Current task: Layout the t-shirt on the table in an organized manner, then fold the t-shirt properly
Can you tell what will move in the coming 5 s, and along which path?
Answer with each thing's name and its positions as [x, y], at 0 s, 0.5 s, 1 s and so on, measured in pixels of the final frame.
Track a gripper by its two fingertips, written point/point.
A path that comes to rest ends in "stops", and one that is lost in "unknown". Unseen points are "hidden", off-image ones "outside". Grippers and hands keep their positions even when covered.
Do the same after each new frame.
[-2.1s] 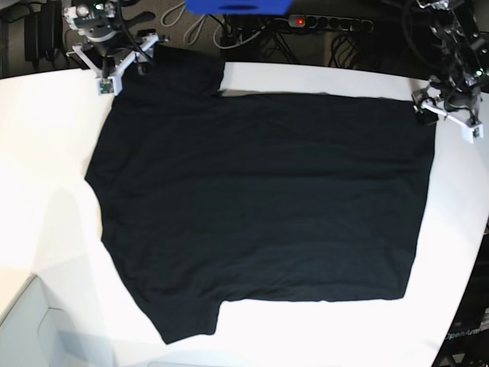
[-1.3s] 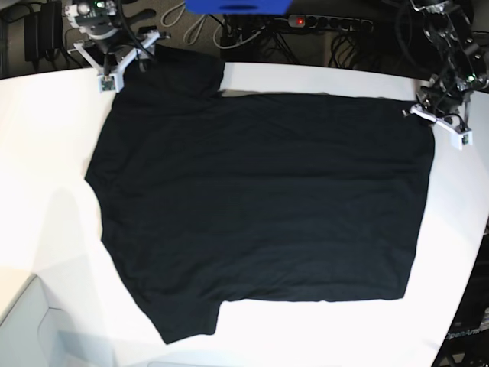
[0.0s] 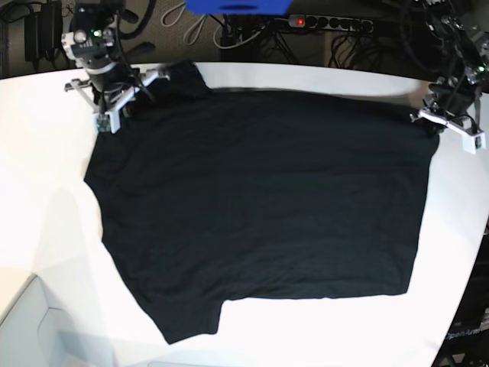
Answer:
black t-shirt: [252, 194] [253, 216] [255, 230] [256, 233] [257, 233] [256, 233] [254, 232] [254, 232] [254, 234] [256, 237] [258, 231]
robot's left gripper: [430, 134]/[429, 135] [434, 176]/[433, 176] [428, 199]/[427, 199] [424, 209]/[423, 209] [419, 211]/[418, 212] [433, 207]/[415, 221] [435, 179]/[417, 193] [414, 185]/[409, 189] [416, 175]/[414, 176] [434, 214]/[433, 215] [427, 194]/[426, 195]
robot's right gripper: [131, 112]/[129, 112] [125, 171]/[123, 171] [132, 199]/[130, 199] [137, 215]/[135, 215] [139, 219]/[135, 219] [136, 212]/[110, 212] [133, 184]/[107, 184] [108, 171]/[85, 168] [95, 168]/[92, 168] [78, 219]/[75, 219] [94, 231]/[91, 231]

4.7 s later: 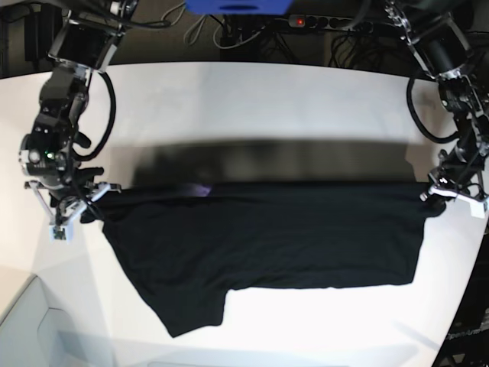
black t-shirt: [256, 239] [259, 226] [261, 201] [260, 171] [259, 164] [254, 160] stops
robot's left gripper: [433, 206]/[431, 207] [427, 190]/[425, 191] [435, 149]/[434, 150] [435, 119]/[434, 120] [432, 111]/[421, 114] [457, 108]/[444, 114] [485, 152]/[473, 160] [454, 190]/[433, 203] [432, 212]/[403, 222] [429, 221]/[401, 232] [414, 224]/[413, 224]
robot's right gripper: [84, 209]/[81, 208] [94, 211]/[91, 211] [93, 156]/[90, 156] [96, 98]/[93, 98] [103, 88]/[91, 88] [85, 87]/[65, 84] [80, 106]/[60, 102] [105, 176]/[82, 176] [122, 207]/[101, 206] [121, 213]/[100, 212] [124, 230]/[104, 228]

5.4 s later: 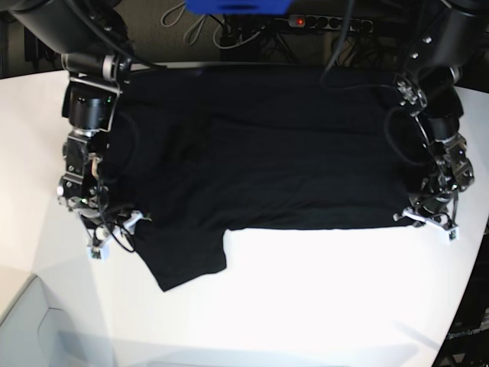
black t-shirt: [252, 158] [253, 155] [254, 147] [251, 137] [248, 126] [250, 111] [249, 109] [252, 109] [256, 109] [252, 114] [248, 134]
robot's left gripper: [413, 223]/[412, 223] [414, 222]/[413, 222] [425, 217]/[424, 217] [430, 207]/[429, 208] [435, 179]/[434, 179] [441, 166]/[440, 167] [439, 146]/[438, 146] [441, 158]/[440, 158] [452, 163]/[451, 163] [431, 132]/[431, 133] [414, 161]/[413, 162]
robot's right gripper: [133, 231]/[115, 229] [125, 228]/[123, 228] [113, 219]/[111, 219] [97, 201]/[96, 201] [82, 171]/[81, 170] [100, 140]/[98, 140] [109, 129]/[107, 129] [105, 145]/[103, 145] [108, 135]/[106, 135] [118, 131]/[116, 130] [113, 153]/[111, 153]

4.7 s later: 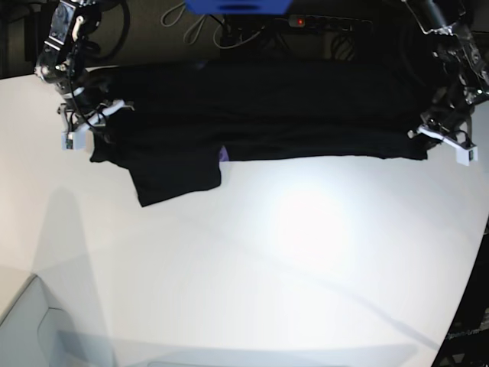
black t-shirt: [251, 115] [247, 146] [237, 140] [238, 136] [239, 132] [234, 128] stops
robot's left gripper: [421, 144]/[421, 144] [411, 173]/[411, 174] [417, 172]/[416, 172] [425, 166]/[424, 166] [417, 151]/[416, 151] [424, 148]/[410, 154] stops
robot's right gripper: [117, 137]/[115, 136] [109, 168]/[108, 168] [79, 183]/[77, 182] [83, 157]/[81, 156] [93, 146]/[91, 146] [86, 140]/[70, 137] [70, 149]/[53, 145] [100, 179]/[77, 178] [119, 200]/[98, 198] [122, 196]/[102, 194] [105, 196]/[104, 196]

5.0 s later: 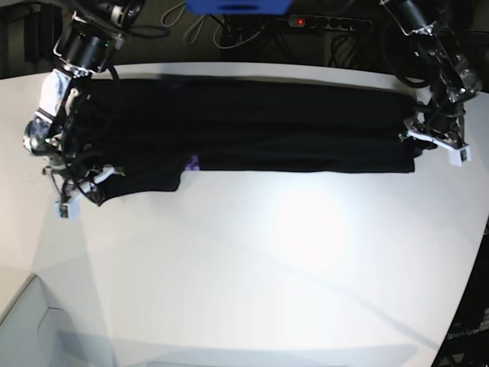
black t-shirt: [234, 128] [236, 127] [238, 126] [241, 127] [243, 127] [246, 128] [251, 129] [261, 134] [247, 138] [236, 138] [231, 138]
robot's left gripper: [424, 148]/[409, 154] [424, 149]/[409, 155] [424, 148]/[410, 154] [438, 139]/[409, 148] [430, 147]/[402, 154] [421, 138]/[396, 147] [409, 151]/[406, 152] [429, 183]/[426, 183] [362, 175]/[358, 174] [293, 169]/[289, 168] [263, 162]/[259, 161]
robot's right gripper: [105, 196]/[104, 196] [84, 174]/[83, 174] [81, 144]/[80, 144] [94, 138]/[93, 138] [97, 139]/[96, 138] [103, 141]/[102, 141] [106, 143]/[105, 143] [123, 146]/[122, 146] [135, 151]/[134, 150] stops

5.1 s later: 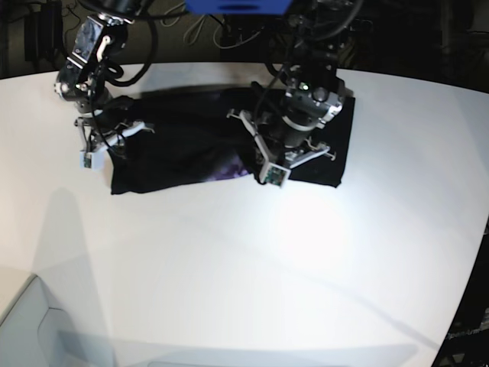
black t-shirt: [229, 138] [227, 138] [223, 138] [222, 138] [221, 139] [217, 142] [226, 145] [227, 145] [227, 145] [227, 145] [233, 144]
robot's left gripper: [263, 163]/[259, 161] [247, 172]/[243, 170] [231, 164]/[227, 162] [236, 187]/[206, 172] [304, 159]/[300, 158] [304, 169]/[301, 168] [320, 171]/[316, 170] stops
robot's right gripper: [135, 150]/[134, 150] [135, 150]/[134, 150] [135, 150]/[134, 150] [135, 150]/[134, 150] [136, 151]/[131, 150] [129, 156]/[106, 154] [124, 150]/[97, 144] [126, 149]/[99, 144] [130, 166]/[101, 163] [142, 155]/[115, 151] [148, 149]/[145, 149]

